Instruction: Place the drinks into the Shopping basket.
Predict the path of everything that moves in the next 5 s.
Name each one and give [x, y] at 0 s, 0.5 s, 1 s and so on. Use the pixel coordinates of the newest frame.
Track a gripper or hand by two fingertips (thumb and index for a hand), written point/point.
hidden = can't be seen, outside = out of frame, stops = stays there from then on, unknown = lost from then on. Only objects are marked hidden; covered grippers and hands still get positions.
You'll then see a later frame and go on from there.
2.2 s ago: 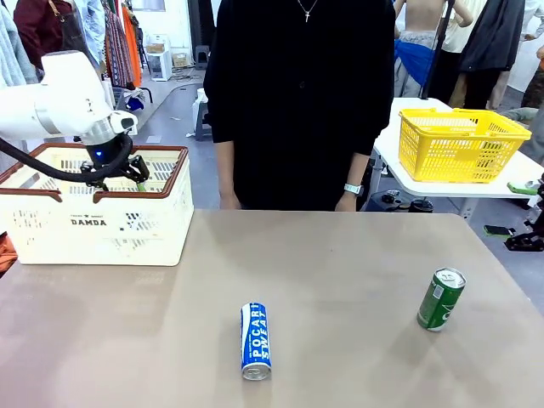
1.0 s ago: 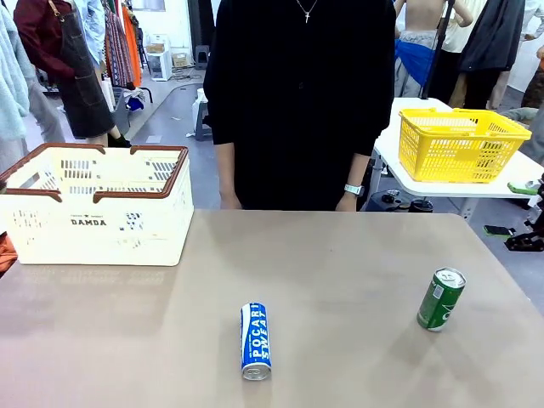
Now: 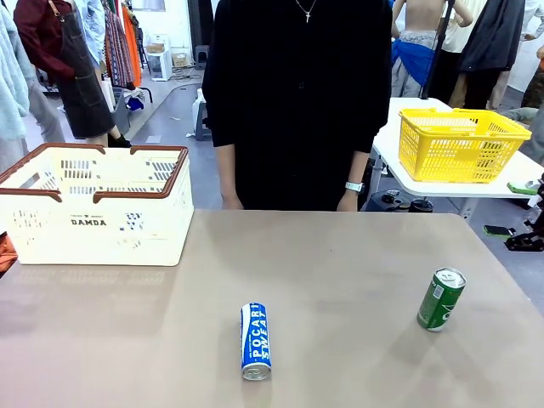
blue Pocari Sweat can: [255, 341] [255, 341] [255, 341] [255, 341] [255, 341] [255, 341] [255, 341] [255, 341] [255, 341] [236, 337] [204, 331]
hand on the left: [244, 218]/[239, 229] [245, 218]/[240, 229] [244, 218]/[239, 229] [244, 218]/[239, 229] [243, 218]/[238, 229] [242, 218]/[237, 229] [241, 218]/[236, 229] [242, 217]/[237, 228] [243, 216]/[238, 227] [248, 216]/[243, 228] [254, 217]/[250, 229]
hand on the right: [336, 218]/[339, 230] [335, 218]/[338, 229] [333, 217]/[337, 229] [332, 216]/[335, 228] [330, 215]/[334, 227] [329, 215]/[333, 226] [328, 214]/[332, 226] [329, 213]/[333, 225] [331, 212]/[335, 224] [371, 191]/[377, 199] [434, 158]/[445, 159]
robot's left gripper: outside outside [29, 187]/[32, 211] [194, 266]/[157, 267] [261, 303]/[220, 301] [262, 303]/[221, 300] [269, 309]/[224, 316] [282, 318]/[237, 328] [276, 339]/[233, 342] [274, 339]/[246, 340] [269, 330]/[247, 331]

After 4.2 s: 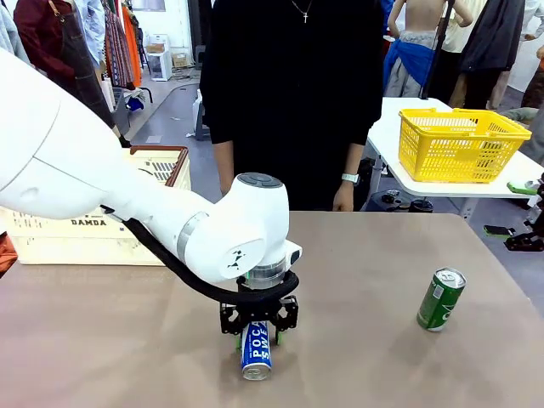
blue Pocari Sweat can: [255, 341] [223, 335] [192, 328] [154, 310] [109, 272] [65, 222] [35, 144] [40, 143] [58, 147] [69, 167] [75, 188]
green and white soda can: hidden hidden hidden hidden hidden [480, 123] [459, 71] [350, 77] [299, 87] [294, 84] [292, 86]
hand on the left: [244, 216]/[239, 227] [250, 217]/[246, 228] [257, 218]/[253, 229] [261, 218]/[257, 229] [262, 218]/[257, 229] [264, 218]/[259, 229] [275, 215]/[270, 226] [293, 181]/[293, 191] [294, 87]/[310, 92] [280, 67]/[301, 80] [283, 73]/[304, 88]
hand on the right: [332, 212]/[336, 224] [396, 178]/[404, 183] [460, 144]/[472, 142] [496, 125]/[511, 118] [492, 128]/[504, 118] [490, 115]/[500, 103] [468, 54]/[481, 44] [353, 52]/[361, 58] [297, 64]/[294, 69] [289, 60]/[285, 73] [287, 62]/[284, 76]
robot's left gripper: [278, 339]/[238, 342] [269, 339]/[246, 340] [263, 321]/[239, 321] [186, 323]/[157, 323] [185, 330]/[155, 330] [86, 209]/[58, 210] [65, 148]/[43, 148] [69, 150]/[47, 150] [83, 151]/[64, 152] [89, 171]/[71, 172] [91, 199]/[74, 199]

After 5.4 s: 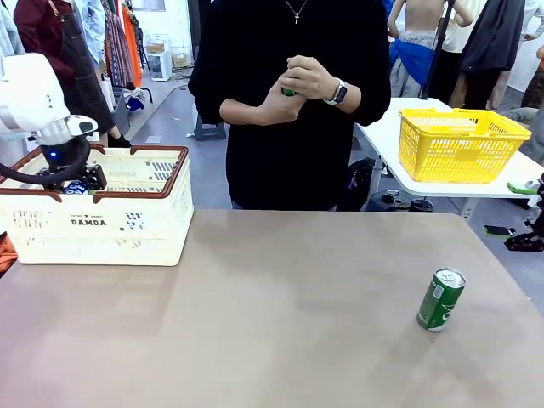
green and white soda can: [292, 86] [297, 95] [300, 100] [300, 97] [299, 94] [300, 98] [302, 100] [298, 109] [291, 119] [271, 147] [244, 185]
hand on the left: [284, 77]/[304, 91] [291, 90]/[309, 102] [294, 96]/[312, 108] [294, 94]/[312, 106] [294, 93]/[310, 103] [295, 96]/[311, 106] [296, 97]/[313, 108] [296, 102]/[310, 114] [290, 106]/[305, 117] [274, 123]/[287, 134] [255, 161]/[263, 179]
hand on the right: [288, 60]/[283, 75] [292, 66]/[287, 73] [296, 66]/[292, 73] [294, 62]/[292, 70] [290, 59]/[290, 67] [293, 64]/[291, 72] [296, 68]/[293, 76] [312, 136]/[311, 145] [331, 204]/[334, 215] [330, 218]/[333, 231] [331, 220]/[334, 233]
robot's left gripper: [90, 202]/[73, 203] [96, 194]/[63, 195] [89, 157]/[53, 163] [8, 155]/outside outside outside outside stops
robot's right gripper: [486, 229]/[507, 188] [486, 229]/[507, 188] [486, 229]/[507, 188] [486, 229]/[507, 188] [486, 229]/[507, 188] [486, 229]/[507, 188] [486, 229]/[507, 188] [486, 229]/[507, 188] [468, 229]/[458, 195] [487, 246]/[446, 238] [498, 255]/[456, 250]

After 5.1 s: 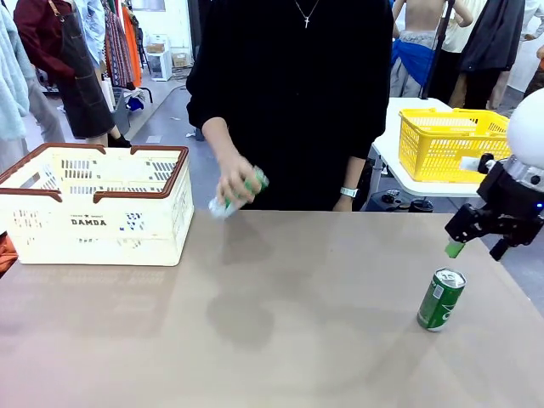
green soda can: [441, 299] [441, 299] [441, 299] [441, 299] [443, 300] [441, 296] [434, 284] [427, 273] [418, 266] [404, 267] [367, 269]
green and white soda can: [239, 193] [194, 269] [168, 311] [166, 323] [165, 323] [166, 325] [166, 328] stops
hand on the left: [252, 170]/[258, 189] [213, 255]/[220, 275] [192, 294]/[198, 317] [190, 304]/[195, 329] [188, 306]/[191, 336] [186, 309]/[186, 342] [187, 311]/[188, 342] [188, 313]/[191, 343] [206, 282]/[210, 308] [251, 203]/[256, 221] [256, 180]/[259, 195]
hand on the right: [332, 221]/[335, 234] [331, 217]/[334, 229] [329, 214]/[332, 226] [326, 213]/[330, 225] [325, 213]/[329, 225] [325, 213]/[328, 225] [324, 213]/[327, 225] [323, 213]/[327, 225] [321, 213]/[324, 225] [314, 214]/[318, 226] [312, 215]/[315, 227]
robot's right gripper: [494, 257]/[452, 252] [479, 277]/[434, 276] [476, 288]/[431, 289] [472, 288]/[430, 289] [460, 289]/[433, 289] [459, 283]/[431, 283] [386, 236]/[358, 240] [359, 237]/[333, 243] [473, 271]/[445, 266] [453, 269]/[425, 266] [359, 245]/[334, 250]

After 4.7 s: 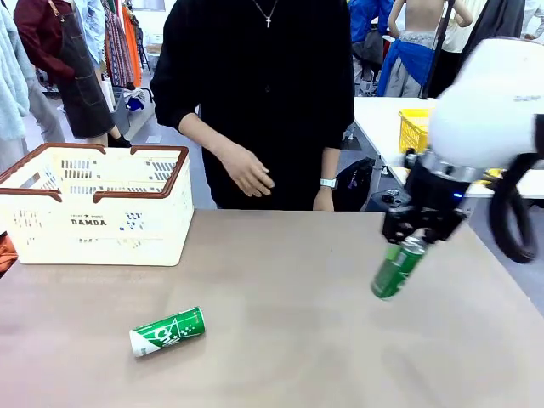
green soda can: [399, 268] [346, 270] [293, 272] [251, 274] stops
hand on the left: [269, 171]/[274, 186] [248, 187]/[249, 201] [227, 202]/[225, 215] [215, 215]/[209, 227] [238, 217]/[233, 228] [263, 218]/[258, 229] [270, 217]/[265, 229] [266, 215]/[261, 227] [243, 214]/[238, 227] [223, 216]/[218, 228] [230, 217]/[224, 229]
hand on the right: [312, 215]/[315, 227] [312, 214]/[315, 226] [311, 214]/[315, 226] [315, 214]/[318, 226] [334, 215]/[337, 227] [350, 219]/[353, 231] [359, 221]/[361, 233] [352, 223]/[353, 236] [332, 223]/[335, 236] [316, 222]/[318, 235] [320, 220]/[323, 232]
robot's left gripper: outside outside outside outside outside outside outside outside outside [71, 165]/[61, 191] [269, 224]/[219, 231]
robot's right gripper: [421, 258]/[395, 257] [322, 241]/[298, 248] [267, 250]/[245, 261] [263, 255]/[239, 268] [275, 230]/[238, 248] [405, 200]/[366, 199] outside [537, 265]/outside outside stops

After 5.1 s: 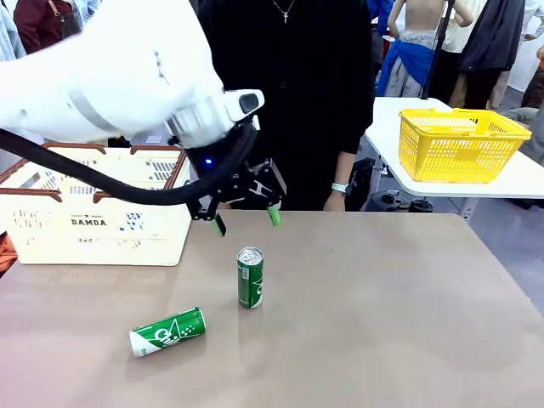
hand on the left: [232, 218]/[227, 229] [236, 218]/[231, 229] [241, 218]/[235, 229] [243, 218]/[238, 229] stops
hand on the right: [321, 219]/[325, 231] [328, 219]/[332, 231] [333, 219]/[337, 231] [334, 221]/[337, 233] [335, 221]/[338, 233] stops
robot's left gripper: [275, 222]/[226, 231] [272, 212]/[226, 223] [269, 226]/[223, 233] [263, 252]/[220, 254] [273, 262]/[232, 262] [270, 263]/[237, 263] [264, 262]/[242, 263] [251, 260]/[251, 260] [252, 260]/[251, 260] [263, 240]/[243, 241] [262, 223]/[215, 226]

